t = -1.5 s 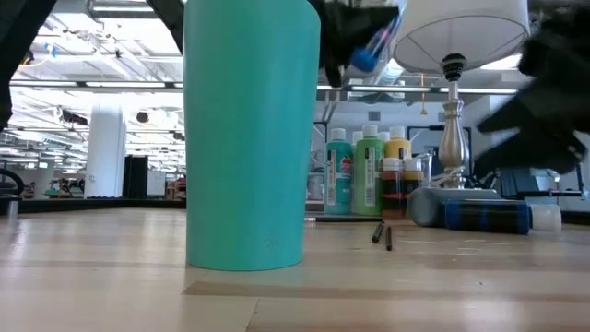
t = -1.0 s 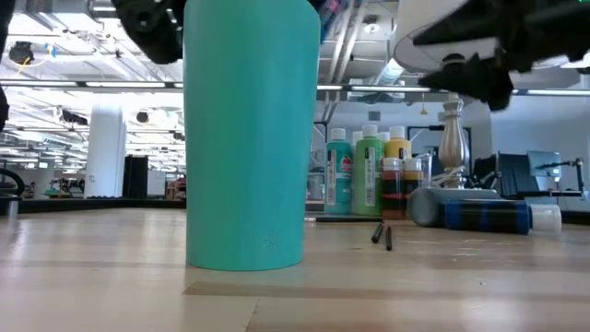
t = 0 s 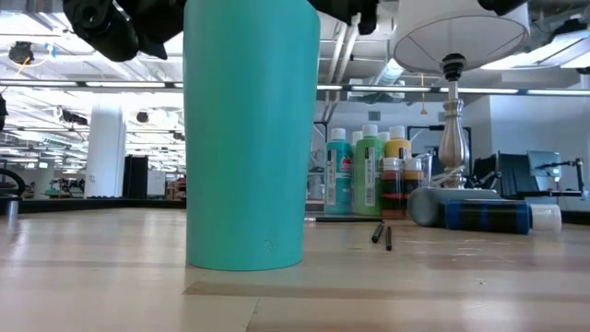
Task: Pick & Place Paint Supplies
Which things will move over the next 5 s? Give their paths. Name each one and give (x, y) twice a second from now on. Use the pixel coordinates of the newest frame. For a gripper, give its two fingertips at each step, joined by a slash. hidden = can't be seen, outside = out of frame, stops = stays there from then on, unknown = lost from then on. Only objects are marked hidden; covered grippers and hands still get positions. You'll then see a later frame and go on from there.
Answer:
robot's left gripper: outside outside outside outside outside outside outside (261, 24)/(251, 7) (263, 36)/(251, 22) (291, 15)/outside (301, 23)/(290, 5)
robot's right gripper: outside outside/(292, 1) outside outside outside/(274, 2) outside (258, 14)/(265, 24) (277, 37)/(283, 46) (279, 42)/(285, 52) (281, 49)/(287, 58) (281, 51)/(287, 60)

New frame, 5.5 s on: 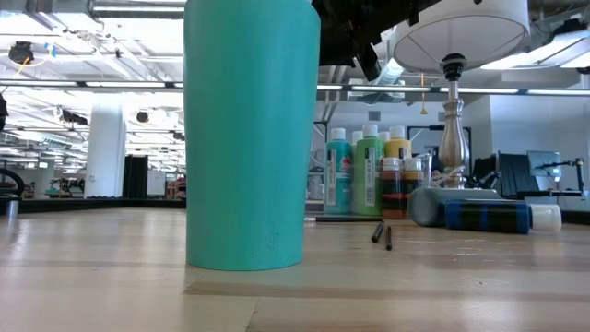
small blue paint bottle: hidden hidden hidden (361, 89) (384, 121) (382, 135) (374, 144) (379, 146) (382, 172) (382, 177) (383, 183)
robot's left gripper: (306, 20)/(298, 5) (303, 16)/(300, 11) (309, 20)/(307, 16) (360, 67)/(360, 65) (391, 103)/(393, 103) (388, 112)/(390, 111) (377, 128)/(380, 128) (381, 125)/(384, 125) (384, 154)/(387, 154) stops
robot's right gripper: (281, 52)/(288, 61) (281, 51)/(288, 62) (322, 14)/(335, 45) (423, 40)/(437, 62) (481, 28)/(471, 56) (518, 5)/(495, 40) (518, 5)/(495, 40) (514, 7)/(492, 41) (503, 14)/(486, 46) stops

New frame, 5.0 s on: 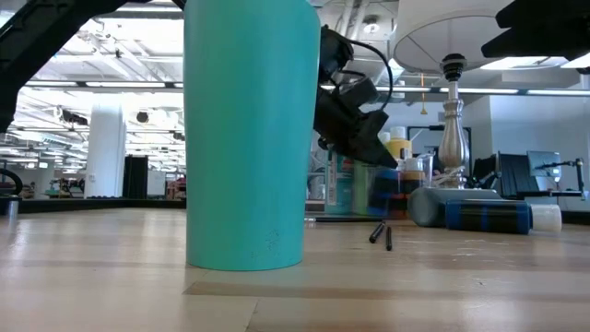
robot's left gripper: (384, 157)/(389, 158) (384, 159)/(389, 159) (379, 161)/(385, 162) (377, 162)/(382, 163) (364, 139)/(377, 140) (348, 151)/(355, 152) (352, 156)/(353, 156) (353, 169)/(353, 169) (364, 179)/(364, 179) stops
robot's right gripper: (502, 18)/(486, 49) (502, 18)/(486, 49) (502, 18)/(486, 49) (502, 18)/(486, 49) (503, 19)/(486, 50) (503, 19)/(486, 50) (502, 19)/(486, 50) (498, 20)/(484, 50) (492, 24)/(480, 53) stops

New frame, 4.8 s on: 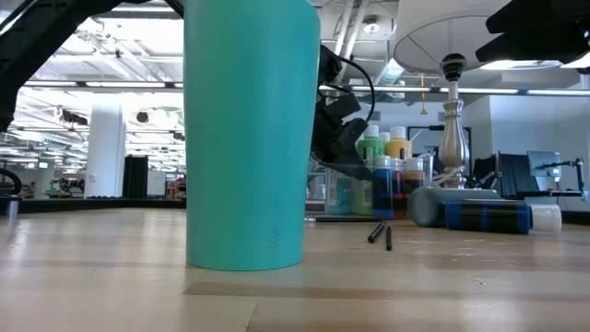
robot's left gripper: (362, 178)/(362, 178) (366, 175)/(366, 175) (368, 173)/(368, 173) (366, 172)/(366, 172) (366, 163)/(366, 163) (351, 108)/(351, 108) (300, 84)/(300, 84) (274, 98)/(274, 98) (281, 84)/(281, 84) (279, 68)/(279, 68) (275, 54)/(275, 54)
robot's right gripper: (491, 25)/(480, 53) (491, 24)/(480, 53) (491, 24)/(480, 53) (491, 24)/(480, 53) (492, 24)/(480, 53) (487, 29)/(477, 56) (459, 54)/(459, 72) (433, 93)/(436, 99) (387, 68)/(385, 88) (473, 103)/(471, 131) (494, 74)/(464, 129)

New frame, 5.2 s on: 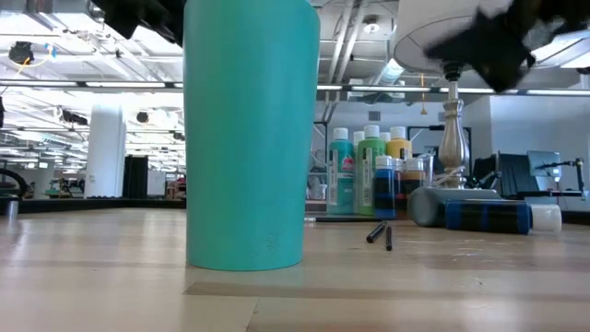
dark blue paint bottle with white cap: (502, 217) (502, 217) (502, 217) (502, 217) (502, 217) (494, 214) (464, 188) (408, 133) (358, 89) (334, 87) (310, 84)
robot's left gripper: (265, 32)/(265, 32) outside outside (245, 25)/(245, 25) (246, 23)/(246, 23) (246, 23)/(246, 22) (255, 33)/(255, 32) (264, 51)/(264, 51) (275, 70)/(268, 74) (276, 69)/(270, 78) (279, 60)/(274, 76)
robot's right gripper: outside/(432, 59) (489, 82)/(487, 127) (522, 164)/(528, 176) (546, 212)/(555, 207) (530, 234)/(543, 226) (534, 234)/(538, 231) (502, 201)/(506, 201) (429, 115)/(436, 121) (376, 86)/(384, 93) (327, 69)/(336, 78) (319, 70)/(329, 80)

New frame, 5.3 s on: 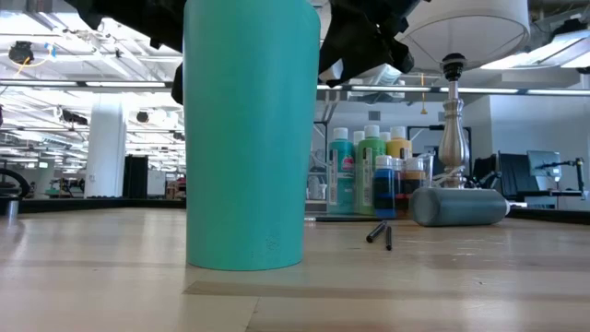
robot's left gripper: (280, 60)/(274, 77) (308, 85)/(301, 104) (307, 87)/(305, 100) (301, 94)/(301, 97) (274, 59)/(274, 60) outside outside outside outside outside outside
robot's right gripper: (318, 73)/(327, 82) (317, 79)/(326, 88) (318, 80)/(327, 89) (313, 71)/(325, 80) (312, 57)/(326, 67) outside outside outside outside outside outside

